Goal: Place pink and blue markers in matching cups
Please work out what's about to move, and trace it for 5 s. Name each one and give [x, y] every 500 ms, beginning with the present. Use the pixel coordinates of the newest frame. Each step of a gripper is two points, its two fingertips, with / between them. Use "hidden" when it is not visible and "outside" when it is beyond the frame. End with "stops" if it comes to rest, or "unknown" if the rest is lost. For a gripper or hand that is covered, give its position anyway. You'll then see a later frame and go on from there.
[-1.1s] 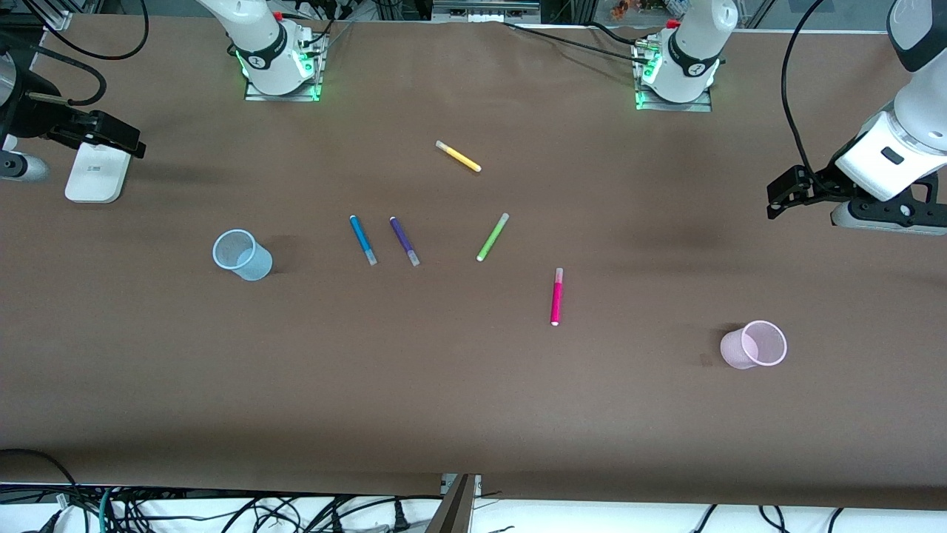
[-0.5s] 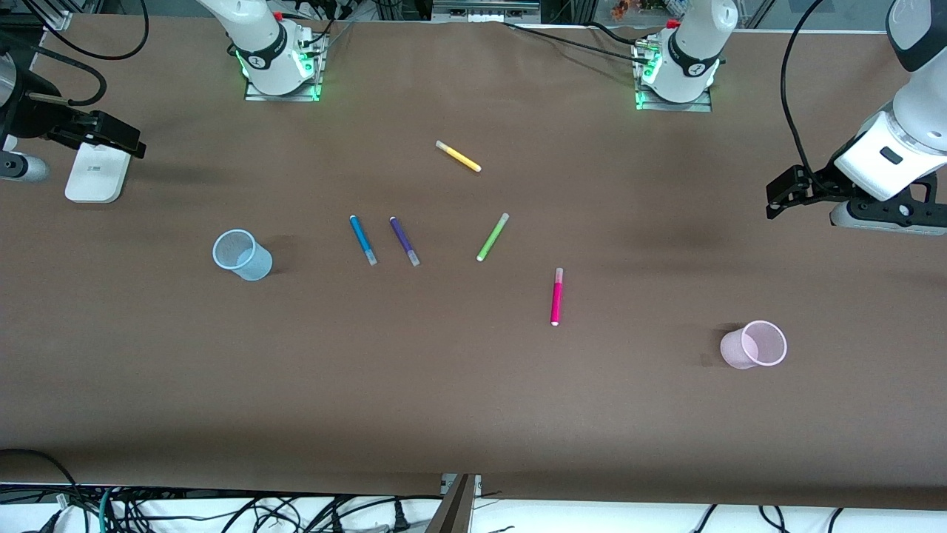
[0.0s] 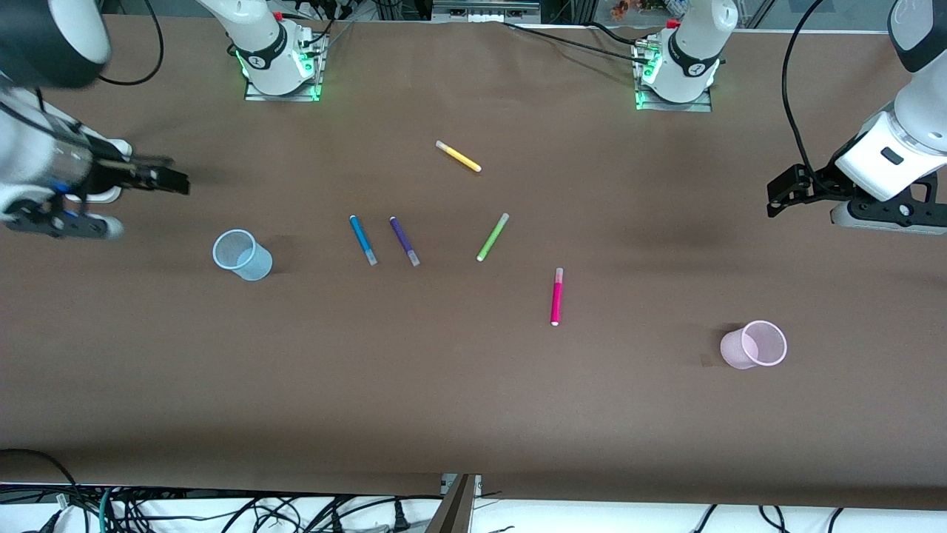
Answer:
blue marker: [363, 240] [363, 240] [363, 240] hidden hidden hidden hidden hidden hidden hidden [243, 255]
pink marker: [556, 296] [556, 296] [556, 296] [556, 296] [556, 296] [556, 296] [556, 296] [556, 296] [579, 299] [616, 305] [653, 310]
robot's left gripper: [771, 212]/[829, 217] [768, 211]/[826, 217] [768, 211]/[826, 217] [766, 211]/[824, 217] [695, 227]/[746, 238] [586, 264]/[627, 275] [544, 261]/[575, 271] [550, 271]/[571, 279] [555, 277]/[561, 280] [589, 277]/[596, 280] [652, 283]/[660, 287]
robot's right gripper: [133, 185]/[187, 190] [252, 242]/[300, 237] [321, 265]/[362, 257] [350, 266]/[387, 256] [348, 263]/[384, 253] [360, 260]/[372, 257] [355, 271]/[361, 268] [299, 270]/[305, 264] [264, 259]/[266, 251] [253, 256]/[253, 248] [252, 250]/[252, 242]

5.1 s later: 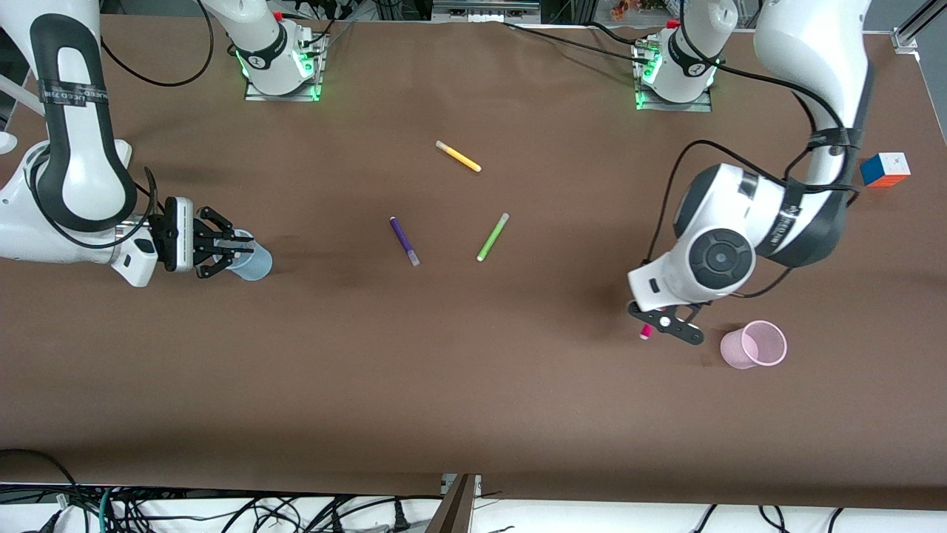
pink marker: [658, 311] [709, 319] hidden [808, 326] [779, 341] [759, 350] stops
robot's left gripper: [663, 284]/[671, 288] [711, 290]/[719, 295] [796, 276]/[804, 282] [830, 310]/[835, 318] [810, 309]/[821, 328] [772, 288]/[804, 325] [714, 282]/[765, 300] [751, 290]/[814, 301] [808, 280]/[868, 282] [779, 245]/[836, 245] [773, 228]/[829, 228]
robot's right gripper: [251, 250]/[251, 241] [229, 270]/[241, 231] [176, 249]/[211, 226] [172, 227]/[220, 224] [96, 179]/[154, 178] [98, 162]/[154, 163] [99, 170]/[154, 172] [97, 173]/[152, 175] [98, 173]/[153, 175] [95, 173]/[151, 176] [86, 173]/[142, 176]

